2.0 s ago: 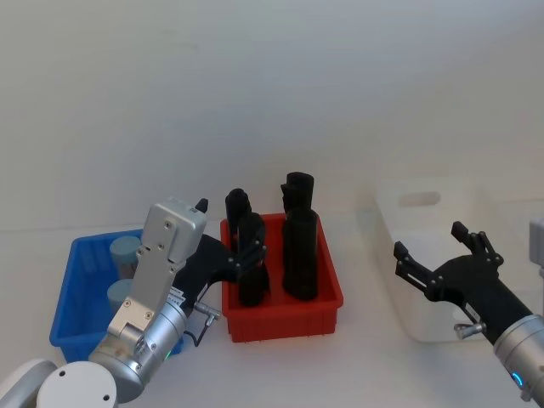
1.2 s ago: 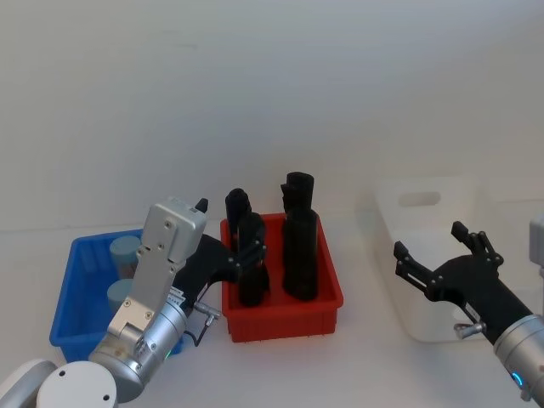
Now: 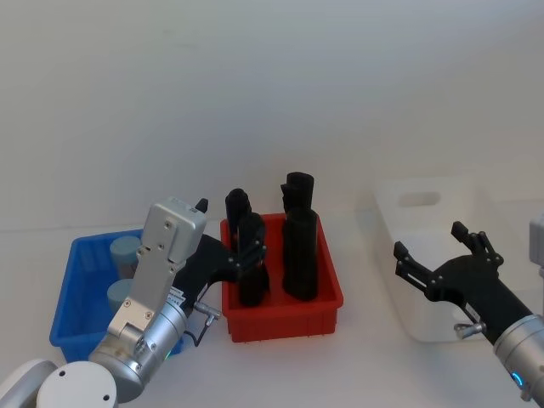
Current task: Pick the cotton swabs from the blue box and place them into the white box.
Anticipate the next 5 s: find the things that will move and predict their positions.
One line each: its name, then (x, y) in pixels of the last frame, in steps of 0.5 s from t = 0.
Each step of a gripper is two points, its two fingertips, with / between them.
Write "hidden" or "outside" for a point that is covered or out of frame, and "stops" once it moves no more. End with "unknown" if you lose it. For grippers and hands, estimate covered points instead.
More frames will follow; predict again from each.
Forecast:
robot's left gripper: (203, 206)/(259, 232) (200, 204)/(255, 229) (182, 209)/(234, 229) (147, 226)/(198, 239) (117, 251)/(168, 260) (100, 268)/(151, 274) (95, 276)/(144, 280) (97, 282)/(146, 285) (99, 287)/(147, 289) (104, 290)/(143, 292) (107, 288)/(139, 289)

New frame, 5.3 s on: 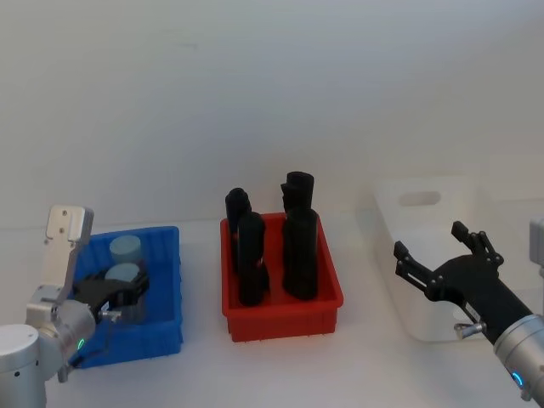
cotton swab jar with blue lid: (127, 292) (144, 259) (176, 231) (212, 217) (242, 211) (253, 209) (256, 208) stops
robot's left gripper: (108, 274)/(140, 277) (126, 234)/(158, 241) (161, 204)/(193, 215) (199, 189)/(230, 202) (231, 181)/(260, 196) (241, 179)/(270, 195) stops
robot's right gripper: (398, 246)/(453, 227) (398, 247)/(453, 227) (398, 246)/(453, 227) (398, 246)/(453, 227) (398, 246)/(453, 227) (393, 248)/(448, 227) (372, 255)/(421, 227) (347, 251)/(392, 219) (318, 240)/(358, 206) (292, 234)/(328, 199) (267, 235)/(299, 200)

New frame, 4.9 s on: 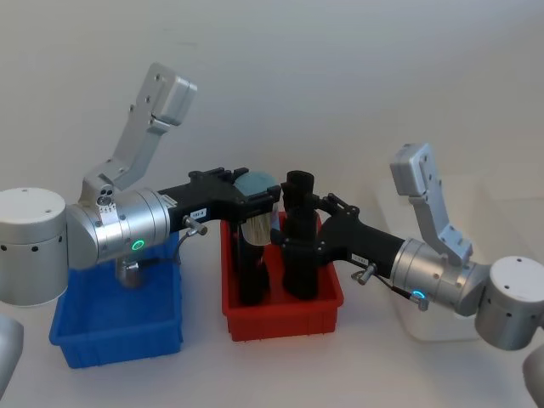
cotton swab jar with blue lid: (258, 208) (258, 208) (259, 206) (261, 204) (261, 203) (284, 199) (324, 193) (391, 183) (456, 183) (468, 209) (466, 241)
robot's right gripper: (272, 234)/(305, 199) (251, 237)/(280, 201) (243, 229)/(267, 199) (241, 223)/(259, 200) (239, 223)/(257, 200) (254, 219)/(274, 197) (303, 208)/(325, 190) (363, 196)/(390, 182) (431, 192)/(461, 184) (454, 203)/(485, 197) (438, 208)/(480, 199)

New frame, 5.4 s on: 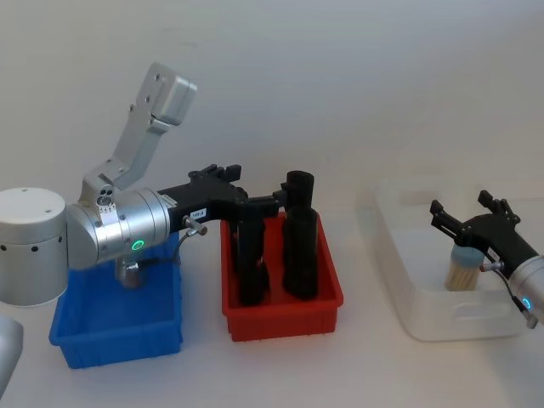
robot's left gripper: (237, 174)/(280, 199) (237, 174)/(280, 199) (237, 174)/(280, 199) (237, 174)/(280, 199) (235, 177)/(279, 202) (224, 186)/(271, 214) (212, 197)/(264, 224) (204, 206)/(259, 232) stops
robot's right gripper: (434, 204)/(480, 194) (437, 191)/(485, 180) (443, 176)/(494, 165) (445, 172)/(497, 160) (440, 178)/(493, 166) (411, 224)/(465, 206) (398, 247)/(453, 227) stops

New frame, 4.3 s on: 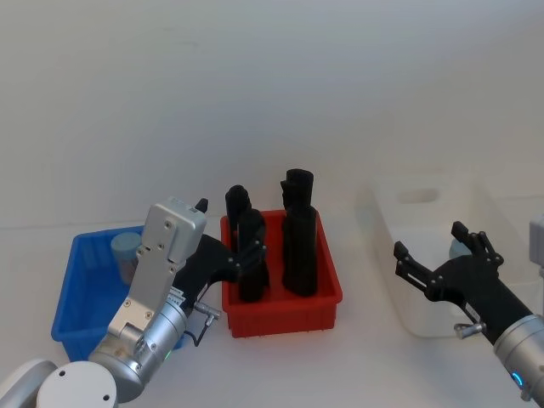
black garbage bag roll: (300, 250) (300, 250) (300, 250) (300, 250) (300, 250) (300, 250) (300, 250) (300, 250) (298, 249) (298, 236) (304, 205)
robot's right gripper: (398, 246)/(453, 227) (398, 246)/(453, 227) (397, 244)/(451, 224) (381, 237)/(431, 215) (349, 237)/(393, 214) (320, 237)/(360, 214) (298, 238)/(335, 215) (285, 234)/(321, 211) (281, 229)/(307, 213) (285, 220)/(301, 211) (295, 179)/(309, 171)

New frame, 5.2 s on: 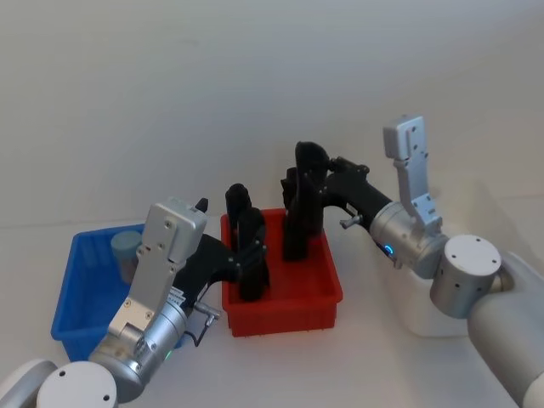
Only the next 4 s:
black garbage bag roll: (309, 190) (337, 156) (387, 155) (405, 178) (414, 204) (423, 227) (429, 247) stops
robot's right gripper: (303, 162)/(318, 155) (334, 128)/(350, 123) (387, 125)/(404, 121) (405, 145)/(422, 141) (409, 174)/(426, 171) (419, 197)/(436, 194) (421, 201)/(448, 197) (416, 199)/(464, 191) (417, 197)/(466, 189)

